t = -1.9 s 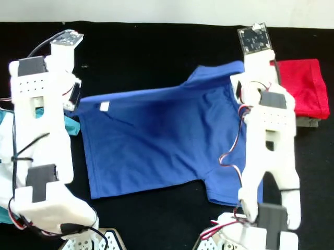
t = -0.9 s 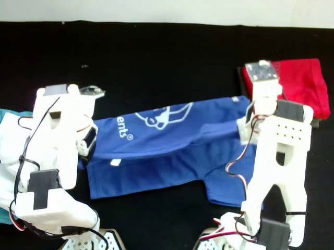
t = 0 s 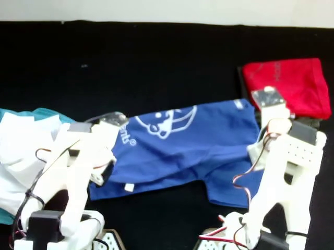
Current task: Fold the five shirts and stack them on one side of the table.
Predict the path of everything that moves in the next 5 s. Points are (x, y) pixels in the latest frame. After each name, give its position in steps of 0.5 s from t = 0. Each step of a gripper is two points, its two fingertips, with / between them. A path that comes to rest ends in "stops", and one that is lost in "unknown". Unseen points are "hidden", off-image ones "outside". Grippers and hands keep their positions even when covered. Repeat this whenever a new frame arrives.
blue T-shirt: (179, 151) (179, 151) (179, 152) (178, 151) (175, 150) (172, 148) (170, 147) (168, 146) stops
white shirt: (26, 164) (26, 164) (26, 164) (26, 164) (26, 164) (26, 164) (26, 164) (22, 166) (17, 168) (15, 168) (15, 166)
teal shirt: (29, 156) (29, 156) (29, 156) (29, 156) (29, 156) (29, 156) (29, 156) (24, 158) (17, 160) (14, 161) (14, 161)
left gripper: (95, 185)/(99, 185) (90, 183)/(101, 187) (90, 164)/(103, 168) (88, 146)/(95, 148) (86, 143)/(89, 143) (87, 143)/(91, 143) (88, 143)/(92, 143) (60, 146)/(63, 145) (24, 151)/(27, 149) (2, 153)/(5, 151) (1, 152)/(4, 150)
right gripper: (254, 163)/(257, 164) (250, 170)/(258, 173) (239, 154)/(251, 155) (225, 137)/(236, 137) (221, 130)/(230, 129) (224, 123)/(231, 122) (227, 115)/(232, 115) (221, 118)/(224, 118) (211, 123)/(215, 122) (205, 136)/(209, 135) (203, 161)/(208, 160)

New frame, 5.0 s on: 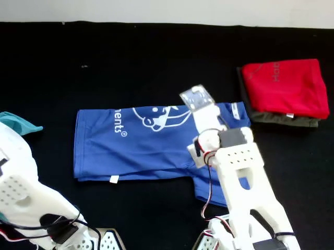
left gripper: (1, 152)/(4, 150) (49, 150)/(53, 150) (78, 172)/(82, 172) (78, 172)/(82, 172) (78, 172)/(82, 172) (78, 172)/(82, 172) (78, 172)/(82, 172) (78, 172)/(82, 172) (77, 169)/(80, 169) (74, 162)/(77, 162) (73, 161)/(77, 161)
right gripper: (203, 161)/(208, 160) (208, 174)/(212, 173) (208, 176)/(213, 175) (206, 165)/(211, 164) (205, 170)/(210, 169) (204, 175)/(209, 174) (211, 179)/(216, 178) (224, 183)/(229, 181) (230, 193)/(234, 192) (242, 192)/(246, 193) (235, 196)/(240, 196)

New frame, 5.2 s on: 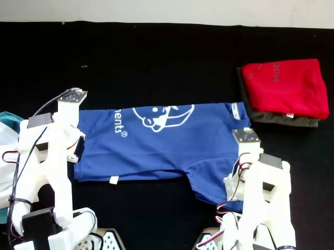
blue T-shirt: (167, 146) (167, 146) (167, 146) (168, 147) (171, 148) (172, 148) (171, 148) (166, 144) (158, 140) (150, 137) (150, 137)
left gripper: (73, 161)/(77, 161) (73, 161)/(77, 161) (73, 161)/(77, 161) (73, 161)/(77, 161) (73, 161)/(76, 161) (70, 150)/(74, 150) (75, 141)/(82, 139) (78, 138)/(83, 137) (72, 131)/(75, 131) (64, 133)/(68, 132) (73, 153)/(76, 153)
right gripper: (234, 197)/(239, 197) (233, 198)/(238, 198) (234, 197)/(239, 197) (245, 193)/(249, 194) (255, 194)/(260, 196) (254, 193)/(259, 195) (247, 164)/(254, 166) (233, 137)/(238, 138) (227, 114)/(232, 114) (223, 112)/(228, 112) (205, 135)/(213, 133)

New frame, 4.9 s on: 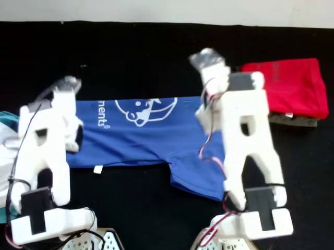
blue T-shirt: (150, 137) (150, 137) (150, 137) (150, 137) (149, 137) (147, 134) (144, 129) stops
left gripper: (73, 152)/(76, 152) (73, 159)/(77, 158) (74, 162)/(77, 162) (73, 162)/(77, 161) (73, 162)/(77, 161) (73, 161)/(77, 161) (73, 161)/(77, 161) (73, 161)/(77, 161) (73, 161)/(77, 161) (65, 155)/(72, 153) (56, 148)/(67, 145)
right gripper: (208, 129)/(214, 127) (195, 161)/(205, 156) (189, 181)/(200, 176) (193, 185)/(201, 181) (197, 189)/(202, 186) (201, 166)/(205, 164) (206, 125)/(209, 123) (217, 109)/(226, 108) (235, 111)/(243, 111) (232, 140)/(239, 140) (229, 168)/(235, 168)

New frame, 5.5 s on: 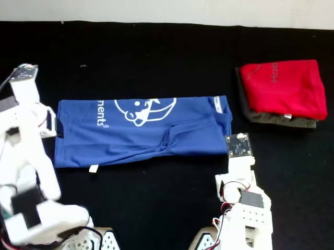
blue T-shirt: (144, 130) (144, 130) (140, 130) (146, 129) (154, 128) (169, 128) (174, 129) (175, 128) (176, 127) (177, 126) (180, 126)
left gripper: (47, 141)/(63, 137) (59, 146)/(75, 145) (62, 144)/(66, 143) (91, 123)/(94, 123) (124, 109)/(128, 109) (181, 121)/(184, 122) (175, 122)/(180, 123) (178, 115)/(183, 117) (191, 107)/(195, 109) (188, 103)/(192, 105) (176, 101)/(180, 102)

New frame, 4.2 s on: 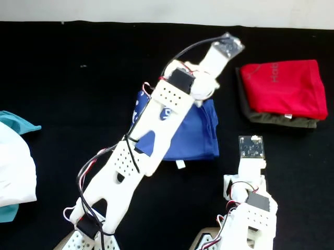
left gripper: (196, 104)/(199, 106) (184, 102)/(187, 104) (172, 100)/(175, 101) (156, 97)/(159, 99) (142, 96)/(146, 97) (140, 108)/(144, 109) (135, 131)/(140, 132) (119, 145)/(123, 145) (103, 158)/(107, 159) (92, 164)/(96, 164) (88, 166)/(93, 166)
right gripper: (233, 198)/(237, 198) (233, 198)/(237, 198) (233, 198)/(237, 198) (233, 198)/(237, 198) (233, 198)/(237, 198) (233, 198)/(237, 198) (233, 198)/(238, 198) (233, 197)/(238, 198) (233, 197)/(238, 198) (231, 186)/(238, 186) (225, 169)/(235, 168)

